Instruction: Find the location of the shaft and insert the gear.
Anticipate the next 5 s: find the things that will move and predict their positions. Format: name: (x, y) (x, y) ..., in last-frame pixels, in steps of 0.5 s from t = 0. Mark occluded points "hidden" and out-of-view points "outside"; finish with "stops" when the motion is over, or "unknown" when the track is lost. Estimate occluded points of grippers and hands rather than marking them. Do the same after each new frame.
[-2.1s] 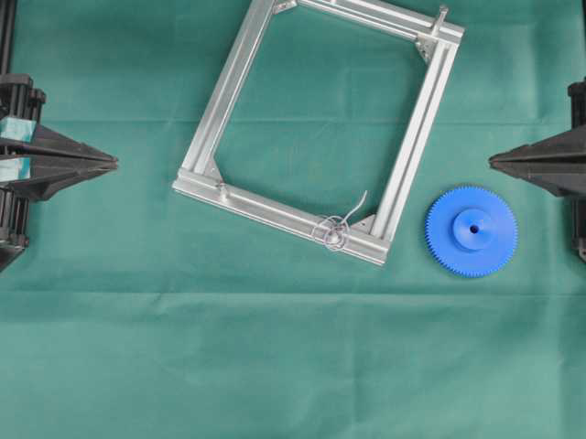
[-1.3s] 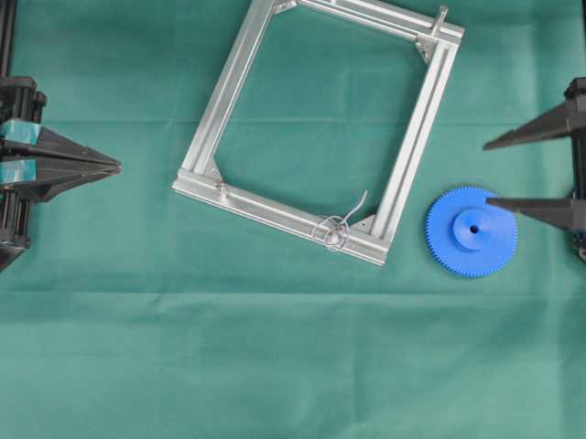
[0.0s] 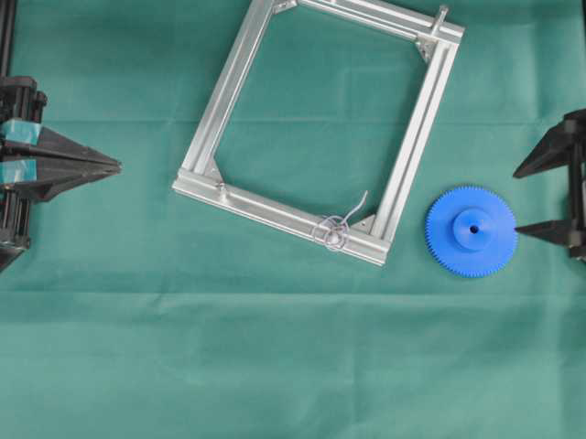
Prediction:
blue plastic gear: (471, 231) (471, 231) (471, 231) (471, 231) (471, 231) (472, 231) (477, 227) (469, 216) (434, 214) (376, 217) (362, 219)
robot's right gripper: (532, 202) (500, 221) (493, 229) (488, 232) (486, 233) (489, 233) (491, 225) (484, 212) (448, 210) (384, 211) (359, 212)

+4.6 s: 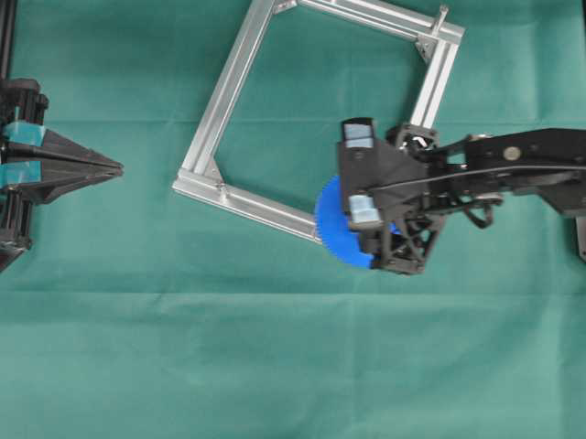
blue plastic gear: (366, 218) (361, 219) (356, 220) (352, 223) (342, 236) (329, 241) (325, 227) (332, 214) (345, 204) (346, 217) (344, 228)
robot's right gripper: (376, 211) (359, 213) (358, 214) (360, 215) (352, 235) (334, 245) (330, 221) (341, 209) (365, 200) (364, 213) (356, 231)

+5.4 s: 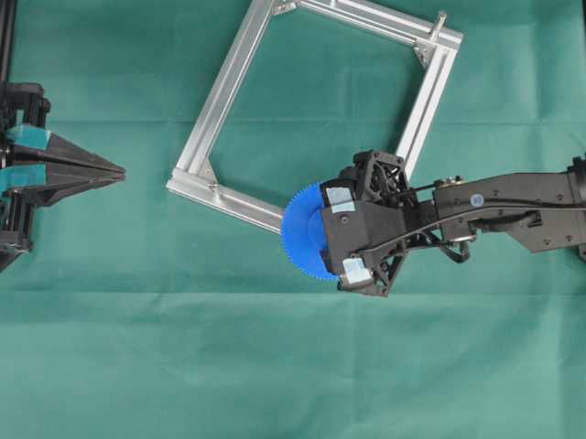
robot's right gripper: (340, 234) (341, 234) (343, 234) (344, 233) (344, 233) (348, 233) (352, 235) (354, 238) (352, 241) (352, 239) (349, 236)

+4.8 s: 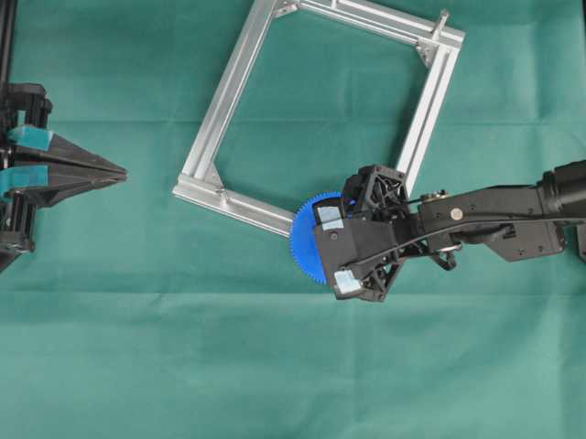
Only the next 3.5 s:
robot's right gripper: (350, 239) (352, 229) (357, 219) (376, 213) (395, 211) (403, 208) stops

